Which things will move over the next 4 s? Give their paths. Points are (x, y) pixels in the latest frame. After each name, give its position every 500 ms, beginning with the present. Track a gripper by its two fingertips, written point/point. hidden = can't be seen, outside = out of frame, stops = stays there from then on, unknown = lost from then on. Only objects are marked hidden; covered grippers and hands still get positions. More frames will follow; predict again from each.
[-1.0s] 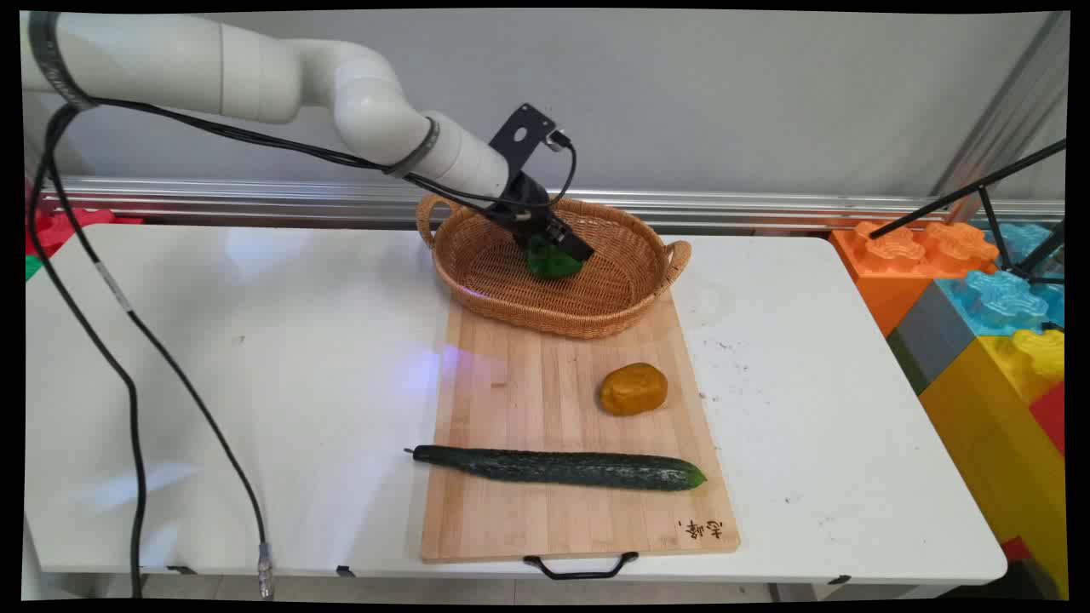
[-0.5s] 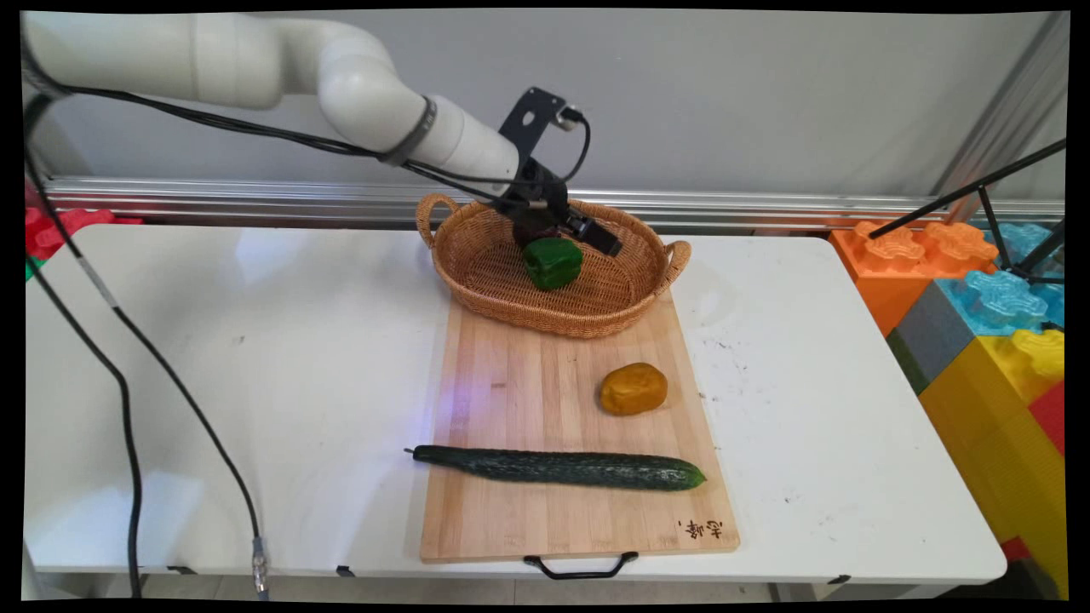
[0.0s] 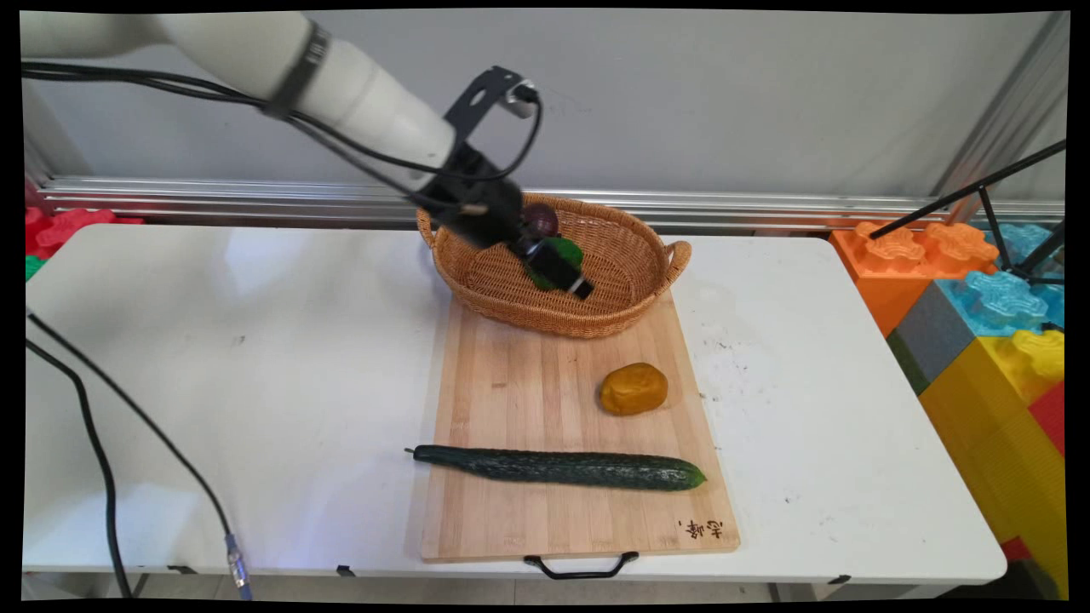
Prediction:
long green cucumber: (560, 467) (560, 467) (560, 467) (560, 467) (563, 465) (589, 439) (631, 305) (586, 205) (552, 216)
black robot gripper: (586, 293)/(555, 252) (551, 368)/(525, 321) (530, 453)/(516, 395) (523, 483)/(519, 421) (526, 482)/(525, 446) (551, 456)/(546, 425) (594, 329)/(584, 302) (555, 231)/(550, 208) (525, 237)/(525, 215)

